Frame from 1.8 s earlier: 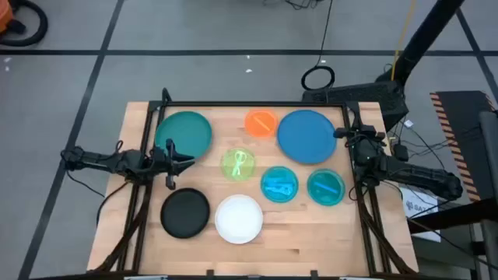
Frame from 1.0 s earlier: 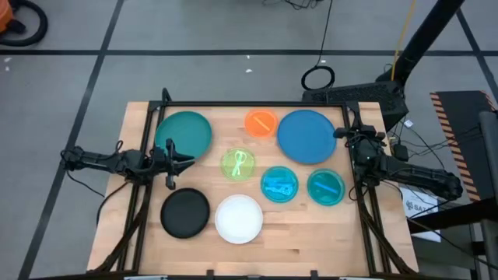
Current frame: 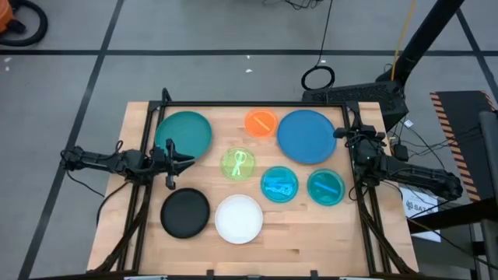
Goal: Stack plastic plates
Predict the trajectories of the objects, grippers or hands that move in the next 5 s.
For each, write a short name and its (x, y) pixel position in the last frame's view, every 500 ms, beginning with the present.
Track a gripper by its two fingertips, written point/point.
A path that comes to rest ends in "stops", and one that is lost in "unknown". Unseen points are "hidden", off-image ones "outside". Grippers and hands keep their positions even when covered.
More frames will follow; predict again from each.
robot's left gripper: (195, 159)/(195, 163) (195, 159)/(195, 163) (195, 159)/(195, 163) (195, 159)/(195, 163) (193, 155)/(193, 160) (185, 139)/(186, 143) (181, 136)/(182, 140) (189, 133)/(190, 138) (217, 138)/(219, 143) (227, 143)/(229, 148) (226, 147)/(227, 151)
robot's right gripper: (356, 117)/(356, 117) (356, 117)/(356, 117) (356, 117)/(356, 117) (319, 124)/(319, 124) (309, 123)/(309, 123) (305, 114)/(305, 113) (305, 114)/(305, 114) (306, 118)/(306, 118) (322, 149)/(322, 149) (337, 165)/(337, 164) (334, 162)/(334, 162)

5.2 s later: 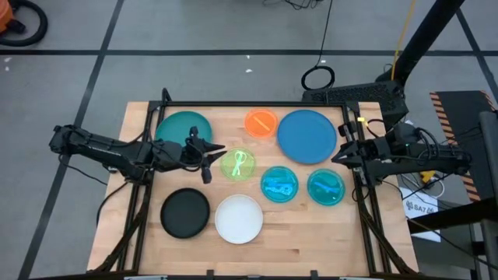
robot's left gripper: (226, 147)/(227, 151) (226, 147)/(227, 152) (226, 147)/(227, 152) (235, 157)/(236, 161) (222, 160)/(224, 164) (220, 170)/(221, 173) (211, 162)/(212, 166) (196, 147)/(198, 151) (194, 142)/(196, 146) (196, 143)/(198, 146) (200, 146)/(202, 150)
robot's right gripper: (332, 159)/(332, 159) (331, 159)/(331, 159) (314, 132)/(314, 132) (313, 121)/(313, 121) stops

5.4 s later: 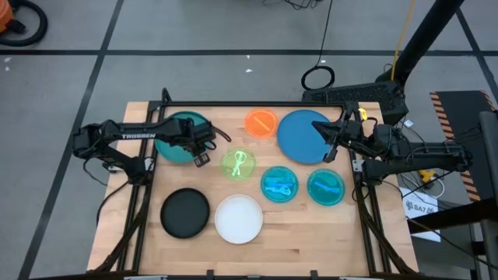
robot's left gripper: (199, 145)/(201, 148) (200, 148)/(202, 152) (198, 151)/(199, 154) (195, 153)/(196, 157) (194, 155)/(195, 159) (189, 157)/(190, 162) (193, 148)/(196, 158) (193, 151)/(196, 160) (196, 149)/(200, 158) (196, 149)/(200, 158) (197, 154)/(199, 160)

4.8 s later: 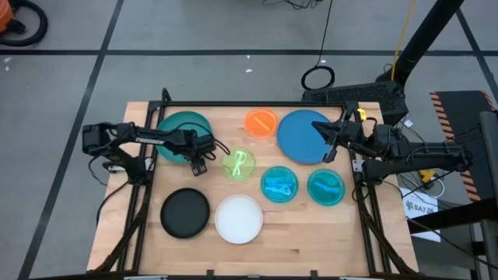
large teal plate: (184, 137) (185, 134) (201, 128) (231, 123) (261, 126) (282, 128) (291, 131) (297, 134) stops
robot's left gripper: (196, 152)/(200, 161) (195, 152)/(195, 153) (207, 149)/(207, 149) (228, 148)/(228, 148) (252, 151)/(251, 151) (270, 150)/(270, 150) (279, 150)/(279, 150) (289, 148)/(289, 149) (288, 153)/(288, 154) (289, 152)/(288, 154) (293, 150)/(292, 152)
robot's right gripper: (312, 122)/(312, 122) (312, 122)/(312, 122) (315, 132)/(315, 132) (325, 164)/(325, 164) (337, 188)/(337, 188) (341, 193)/(341, 193) stops

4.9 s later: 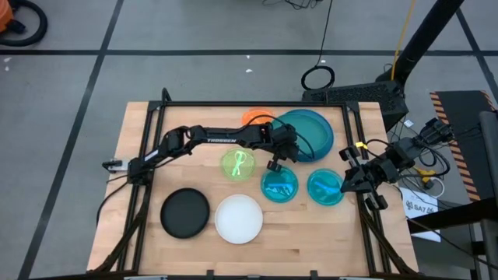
robot's left gripper: (292, 151)/(291, 153) (293, 151)/(293, 154) (293, 152)/(292, 154) (292, 152)/(292, 154) (293, 151)/(293, 153) (294, 151)/(294, 153) (295, 149)/(295, 151) (295, 142)/(293, 153) (273, 132)/(273, 142) (253, 142)/(253, 152) (223, 164)/(223, 175)
robot's right gripper: (342, 192)/(342, 192) (342, 192)/(342, 192) (342, 192)/(342, 192) (342, 192)/(342, 192) (342, 192)/(342, 192) (342, 192)/(342, 192) (342, 192)/(342, 192) (339, 190)/(339, 190) (321, 157)/(321, 157) (310, 148)/(310, 148) (295, 152)/(295, 152)

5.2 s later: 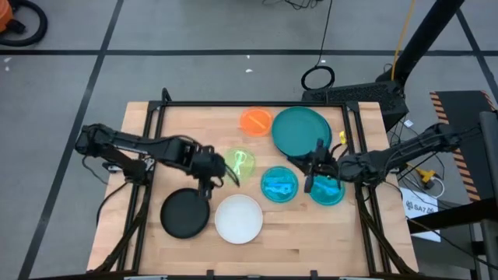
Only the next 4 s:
robot's left gripper: (217, 174)/(216, 186) (216, 185)/(214, 197) (211, 173)/(210, 185) (198, 146)/(201, 158) (195, 141)/(199, 153) (193, 140)/(198, 152) (190, 141)/(195, 152) (192, 143)/(197, 155) (193, 145)/(198, 156)
robot's right gripper: (288, 159)/(288, 159) (272, 174)/(272, 174) (251, 184)/(251, 184) (236, 188)/(236, 187) (227, 186)/(227, 186) (228, 189)/(228, 189) (228, 191)/(229, 186) (242, 199)/(243, 190) (239, 201)/(240, 192)

